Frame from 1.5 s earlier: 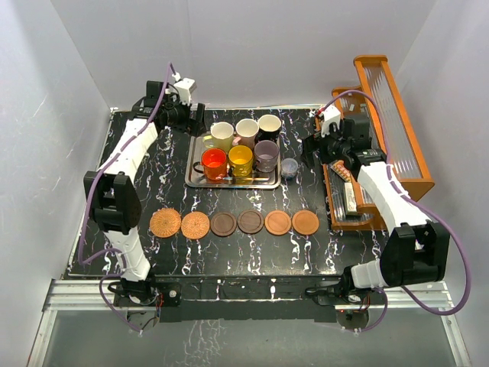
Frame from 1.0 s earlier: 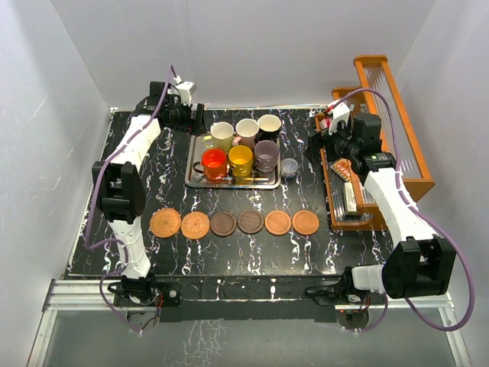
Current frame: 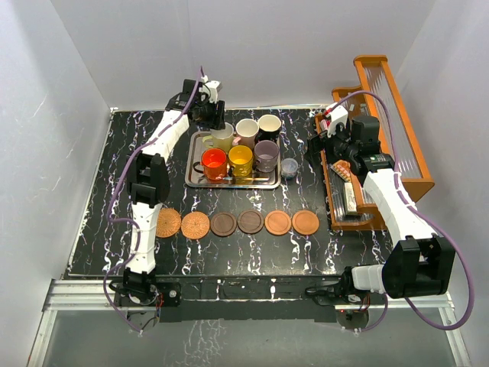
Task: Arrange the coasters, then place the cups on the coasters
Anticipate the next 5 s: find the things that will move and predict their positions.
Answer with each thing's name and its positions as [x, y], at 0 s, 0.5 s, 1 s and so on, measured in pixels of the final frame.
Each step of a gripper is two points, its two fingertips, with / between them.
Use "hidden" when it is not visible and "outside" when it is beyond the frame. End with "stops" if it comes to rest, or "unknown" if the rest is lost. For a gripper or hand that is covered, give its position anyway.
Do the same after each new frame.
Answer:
light green mug: [220, 136] [220, 136] [220, 135] [212, 128] [201, 119] [183, 145] [171, 186] [164, 209] [161, 207] [161, 210] [161, 211]
robot's left gripper: [214, 125]/[224, 127] [215, 128]/[218, 129] [214, 128]/[216, 128] [207, 118]/[209, 119] [194, 104]/[196, 105] [177, 133]/[179, 134] [163, 173]/[165, 175] [156, 198]/[159, 199] [153, 196]/[155, 197] [153, 200]/[155, 201] [152, 201]/[155, 202]

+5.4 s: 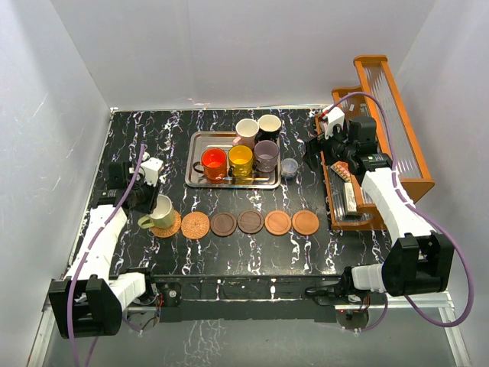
robot's left gripper: [148, 202]/[155, 205] [141, 193]/[156, 199] [141, 166]/[160, 175] [143, 156]/[168, 165] [150, 141]/[174, 149] [162, 141]/[185, 149] stops
robot's right gripper: [303, 157]/[326, 144] [303, 157]/[326, 144] [303, 157]/[326, 144] [282, 152]/[304, 137] [274, 129]/[296, 115] [272, 126]/[294, 114] [276, 124]/[294, 116] [277, 120]/[293, 115] [278, 120]/[292, 116] [274, 127]/[286, 123] [275, 128]/[284, 125]

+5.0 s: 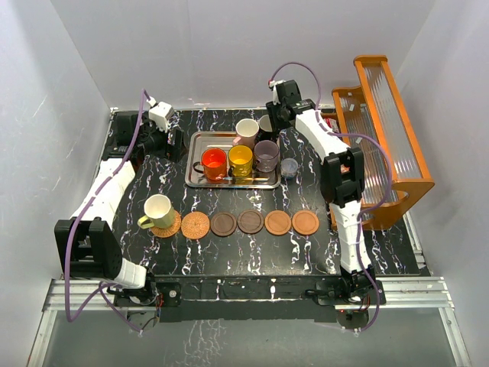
black mug with white interior: [268, 128] [268, 128] [267, 128] [267, 128] [271, 118] [278, 101] [263, 106] [260, 113] [257, 119] [256, 123] [250, 129]
robot's left gripper: [166, 141]/[188, 150] [166, 142]/[188, 152] [166, 142]/[188, 152] [166, 142]/[188, 152] [167, 143]/[189, 152] [177, 136]/[199, 147] [217, 104]/[240, 116] [230, 109]/[251, 113] [239, 114]/[252, 116] [246, 116]/[250, 116] [244, 120]/[247, 120]
robot's right gripper: [275, 128]/[284, 125] [275, 127]/[281, 126] [276, 125]/[280, 125] [278, 123]/[280, 123] [282, 119]/[284, 119] [294, 91]/[296, 91] [276, 98]/[279, 97] [270, 106]/[273, 105] [267, 108]/[269, 107] [264, 110]/[266, 110] [251, 111]/[260, 108]

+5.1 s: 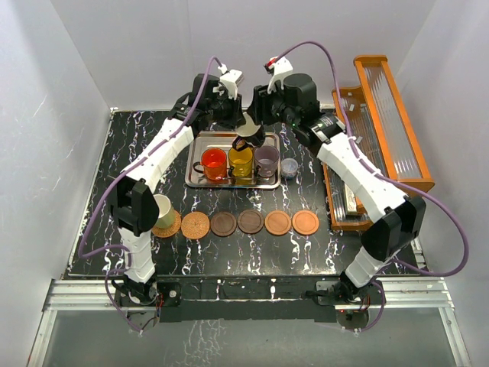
black mug with white interior: [249, 130] [229, 154] [211, 185] [200, 208] [196, 211] [195, 212] [194, 214] stops
robot's left gripper: [243, 120]/[246, 121] [231, 129]/[233, 131] [208, 183]/[210, 184] [193, 194]/[195, 196] [188, 202]/[190, 203] [188, 202]/[190, 203] [186, 204]/[188, 205] [186, 204]/[188, 205] [186, 205]/[188, 206] [184, 203]/[190, 207] [182, 173]/[198, 184]
robot's right gripper: [249, 109]/[260, 105] [276, 100]/[298, 93] [274, 127]/[296, 110] [275, 132]/[298, 116] [276, 132]/[298, 117] [276, 133]/[298, 117] [275, 133]/[298, 117] [275, 133]/[297, 117] [275, 133]/[297, 117] [275, 135]/[297, 119] [269, 131]/[292, 118]

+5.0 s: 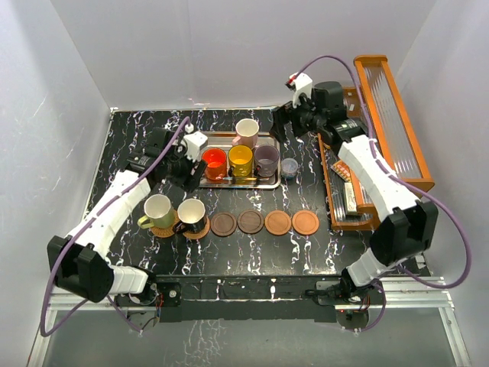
pink mug: [246, 133] [246, 133] [246, 133] [246, 133] [245, 132] [241, 127] [237, 123] [236, 130] [238, 156] [233, 185] [228, 206]
robot's left gripper: [182, 173]/[198, 185] [195, 138]/[216, 151] [213, 120]/[234, 127] [222, 125]/[240, 128] [232, 126]/[240, 128] [235, 129]/[237, 130] [232, 121]/[234, 122] [223, 111]/[225, 112] [235, 163]/[237, 164] [224, 195]/[226, 196] [220, 200]/[223, 201]
robot's right gripper: [270, 131]/[292, 118] [254, 132]/[278, 120] [264, 136]/[289, 124] [271, 144]/[296, 131] [274, 144]/[299, 132] [276, 144]/[301, 132] [279, 144]/[304, 133] [288, 139]/[314, 130] [293, 137]/[319, 129] stops

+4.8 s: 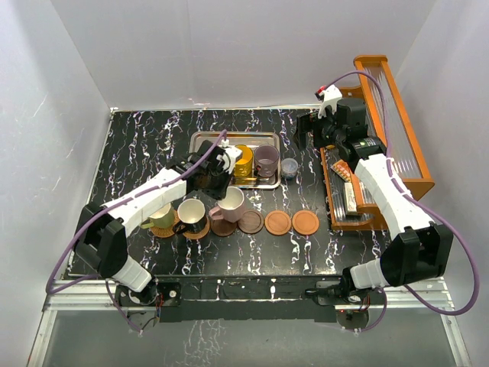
pink mug: [229, 204] [227, 209] [224, 213] [223, 214] [223, 215] [225, 214] [227, 212] [225, 211] [222, 215] stops
robot's left gripper: [223, 195]/[225, 196] [220, 201]/[222, 202] [218, 203]/[221, 205] [220, 196]/[227, 202] [222, 201]/[227, 208] [223, 203]/[225, 206] [221, 202]/[223, 204] [218, 200]/[219, 202] [214, 206]/[215, 207] stops

